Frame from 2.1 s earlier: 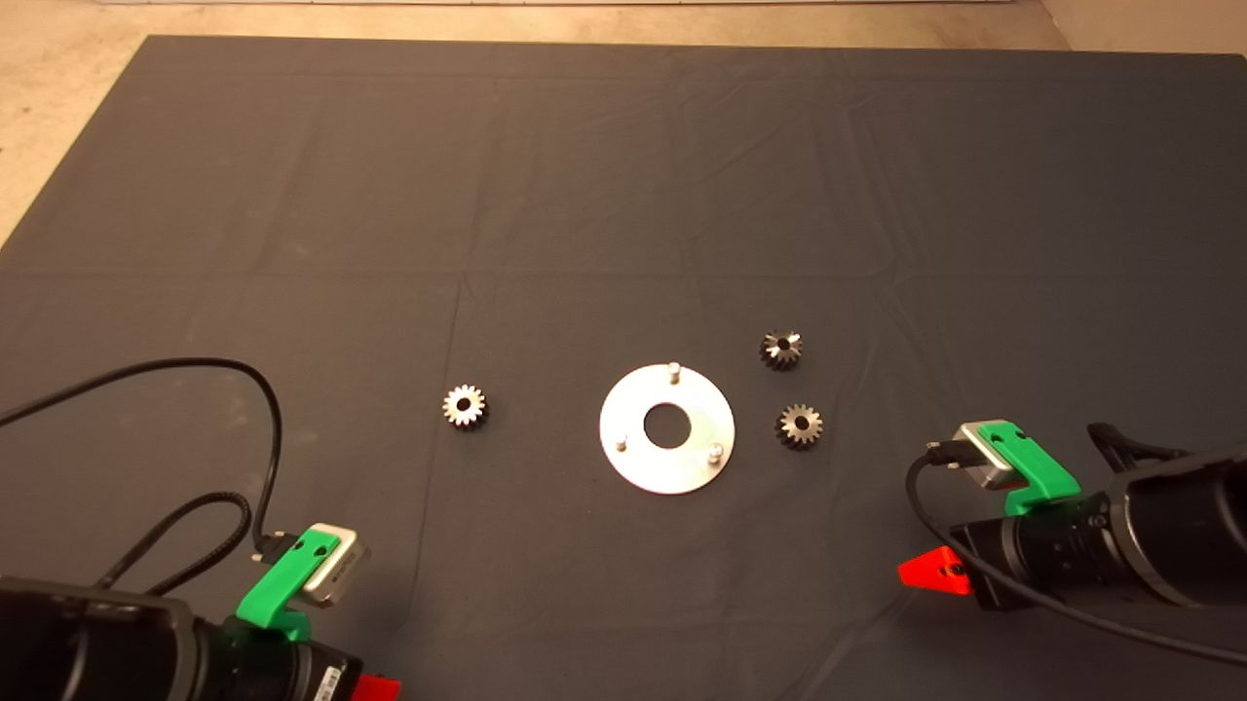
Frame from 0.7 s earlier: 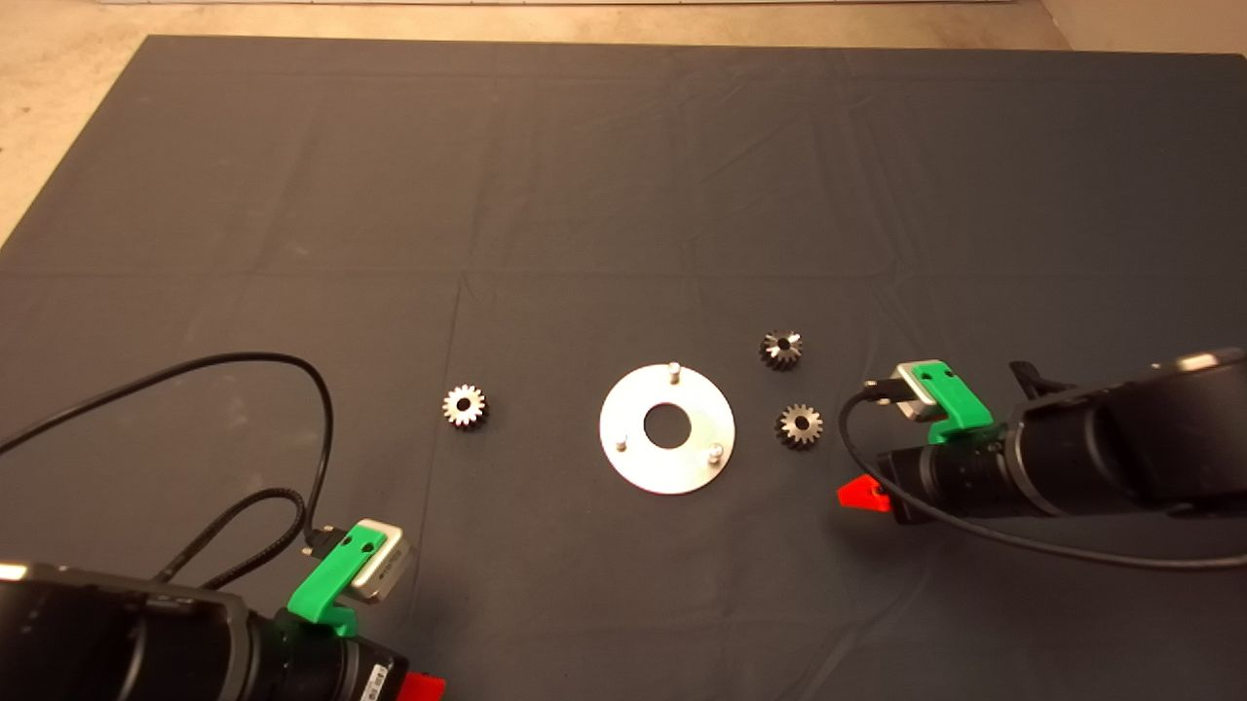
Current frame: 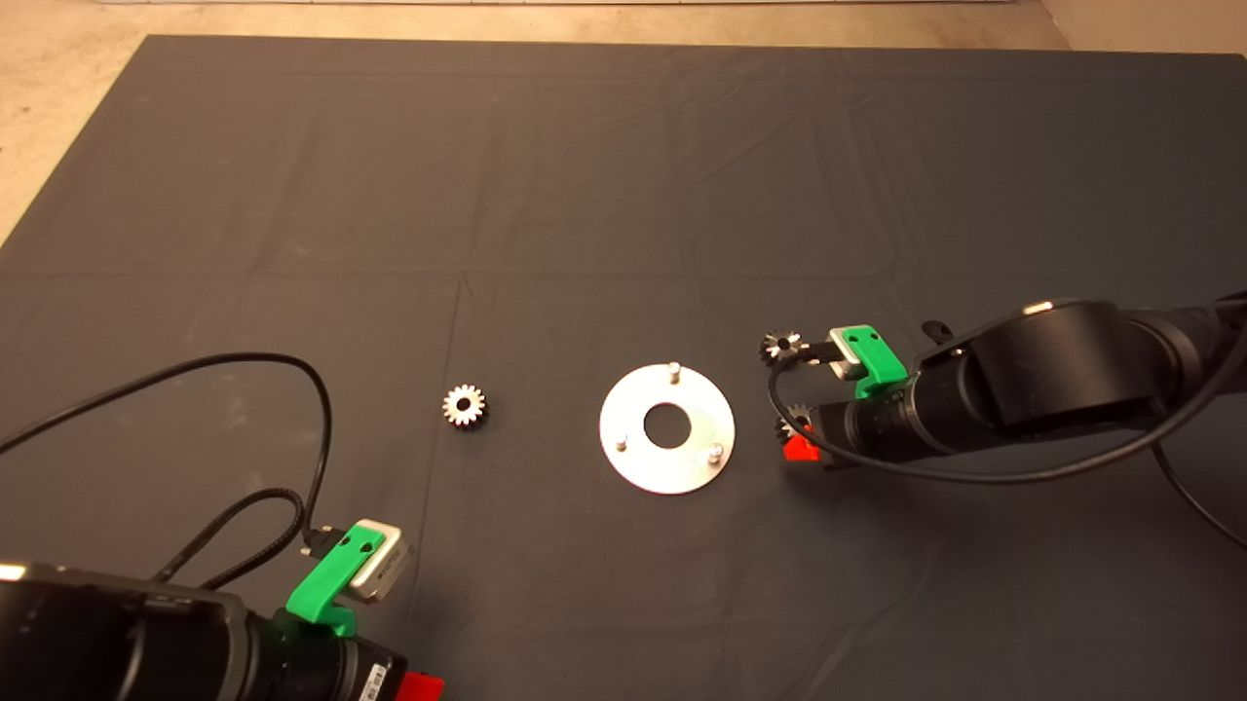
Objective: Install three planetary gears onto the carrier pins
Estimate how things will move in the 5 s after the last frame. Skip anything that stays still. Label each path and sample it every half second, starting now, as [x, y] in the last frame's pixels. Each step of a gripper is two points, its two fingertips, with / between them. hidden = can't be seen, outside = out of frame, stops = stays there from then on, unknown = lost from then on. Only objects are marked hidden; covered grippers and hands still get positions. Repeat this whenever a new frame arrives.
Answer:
robot's left gripper: [391, 673]/[428, 689] [390, 673]/[428, 689] [389, 672]/[426, 688] [388, 672]/[426, 688] [383, 671]/[421, 686] [367, 671]/[406, 684] [365, 671]/[404, 684] [350, 670]/[389, 681] stops
robot's right gripper: [793, 448]/[860, 440] [793, 435]/[859, 428] [770, 422]/[834, 415] [760, 425]/[813, 418] [768, 424]/[813, 418] [773, 431]/[811, 425] [774, 435]/[808, 429] stops

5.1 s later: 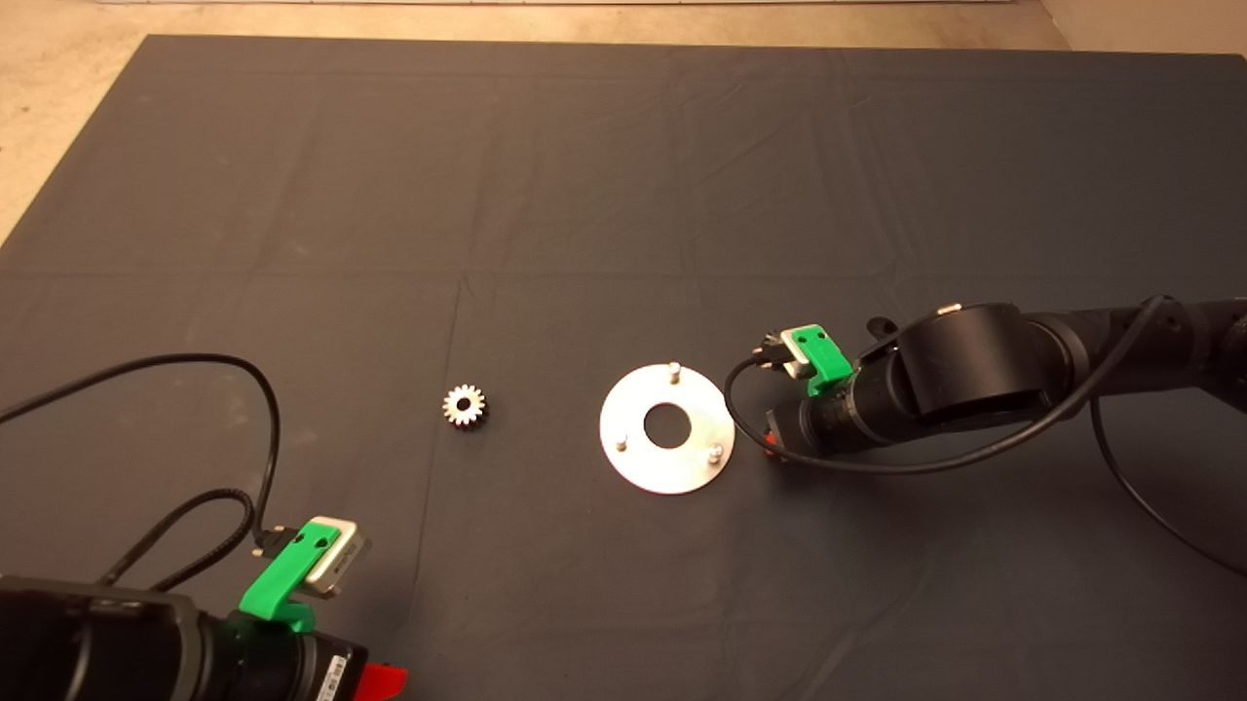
small metal gear: hidden hidden hidden hidden [785, 442] [781, 448] [761, 420] [725, 426] [727, 431] [727, 440] [727, 455]
robot's right gripper: [772, 442]/[810, 433] [773, 441]/[805, 433] [773, 440]/[804, 433] [775, 440]/[804, 433] [773, 455]/[800, 447] [771, 461]/[797, 451] [752, 428]/[780, 418] [719, 432]/[746, 421] [721, 440]/[748, 429] [721, 446]/[747, 436] [720, 470]/[746, 459]

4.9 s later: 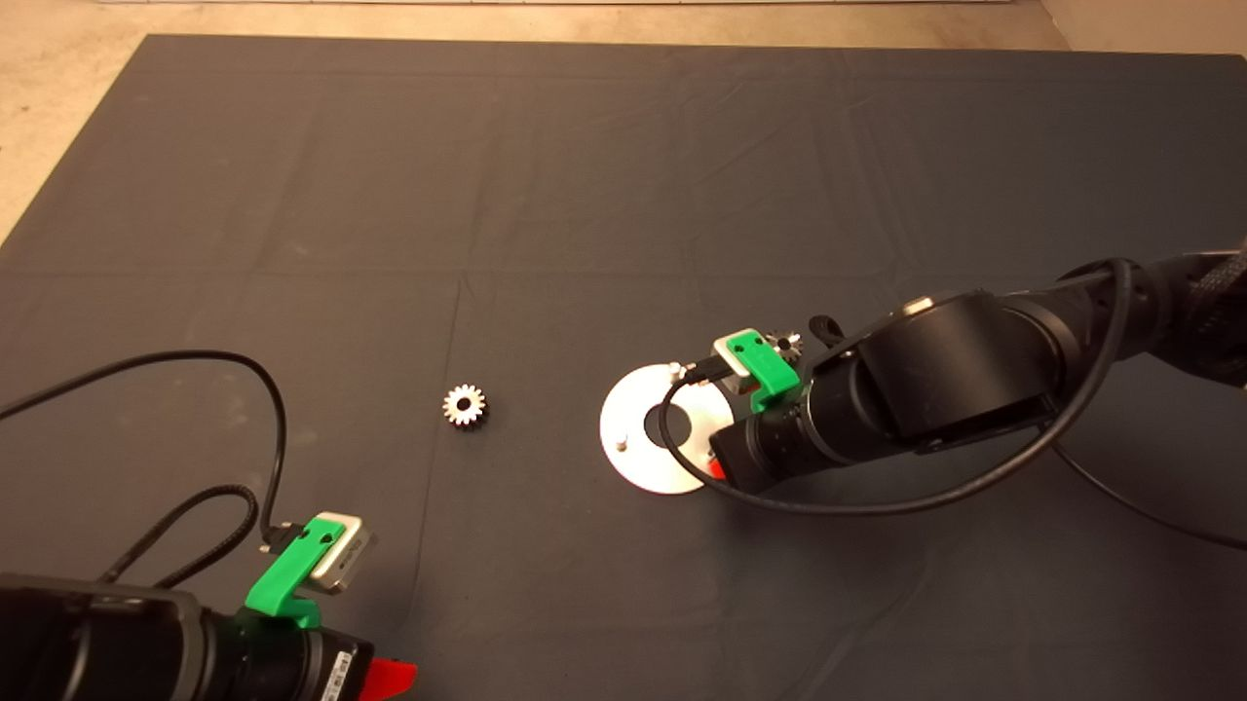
robot's right gripper: [720, 465]/[746, 454] [718, 462]/[743, 451] [706, 455]/[731, 443] [702, 454]/[727, 443] [702, 455]/[727, 443] [701, 455]/[728, 442] [701, 455]/[728, 442] [700, 456]/[729, 441] [695, 458]/[730, 440] [696, 454]/[735, 434] [740, 408]/[786, 390]

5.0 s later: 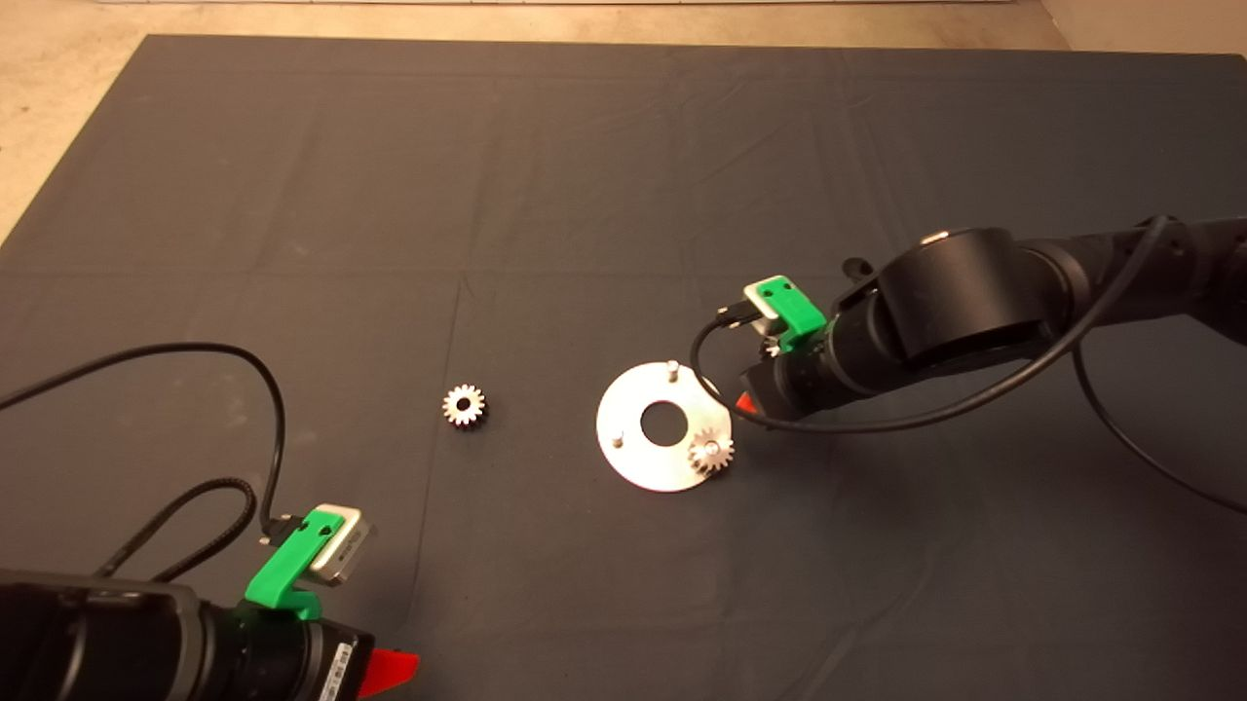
robot's right gripper: [740, 408]/[786, 390] [786, 379]/[836, 363] [796, 362]/[850, 347] [775, 360]/[827, 346] [763, 361]/[815, 348] [766, 370]/[816, 357] [770, 365]/[820, 353] [759, 361]/[809, 350] [762, 360]/[807, 349] stops

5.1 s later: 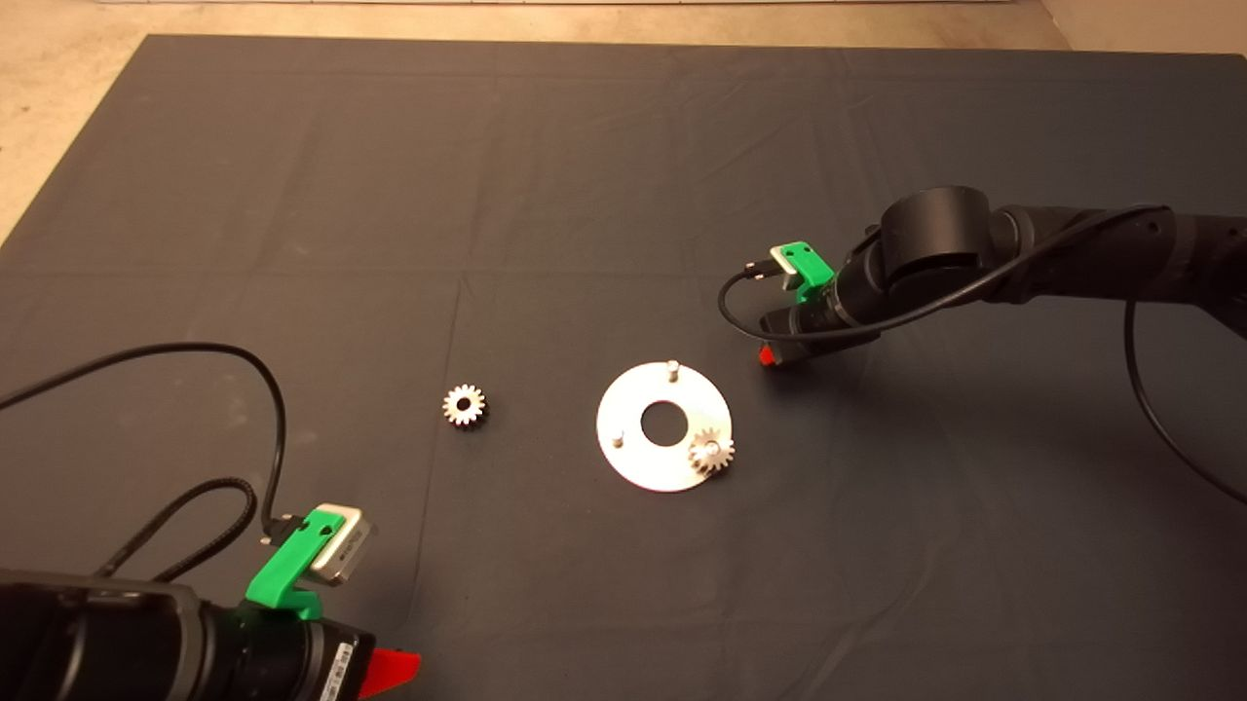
small metal gear: hidden hidden hidden hidden [725, 362] [700, 363] [674, 364] stops
robot's right gripper: [769, 354]/[798, 347] [770, 354]/[797, 348] [769, 359]/[795, 352] [757, 376]/[781, 366] [716, 372]/[740, 360] [660, 377]/[685, 365] [671, 365]/[696, 353] [662, 362]/[687, 351] [675, 366]/[700, 354] stops

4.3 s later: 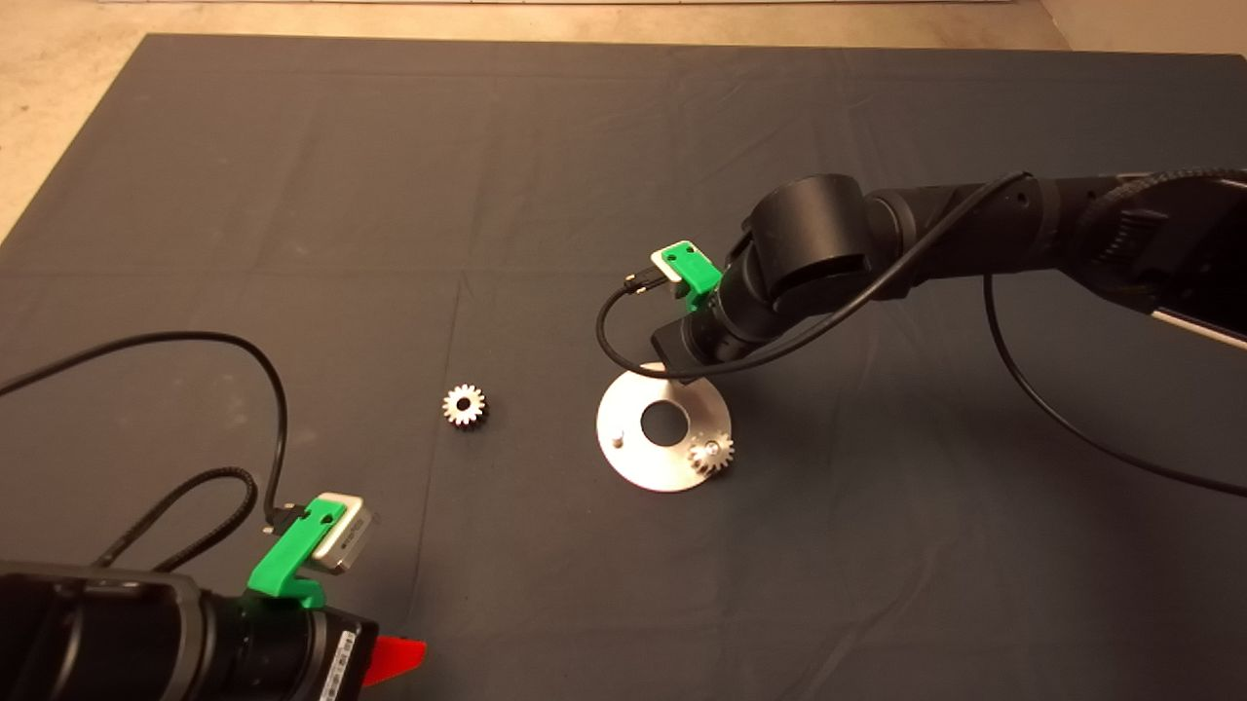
robot's right gripper: [674, 367]/[699, 355] [670, 368]/[695, 356] [671, 368]/[695, 357] [668, 371]/[693, 359] [665, 370]/[690, 358] [664, 372]/[688, 361] [663, 373]/[688, 361] [662, 373]/[689, 361] [661, 373]/[691, 359] [655, 376]/[696, 357] [681, 393]/[730, 369]

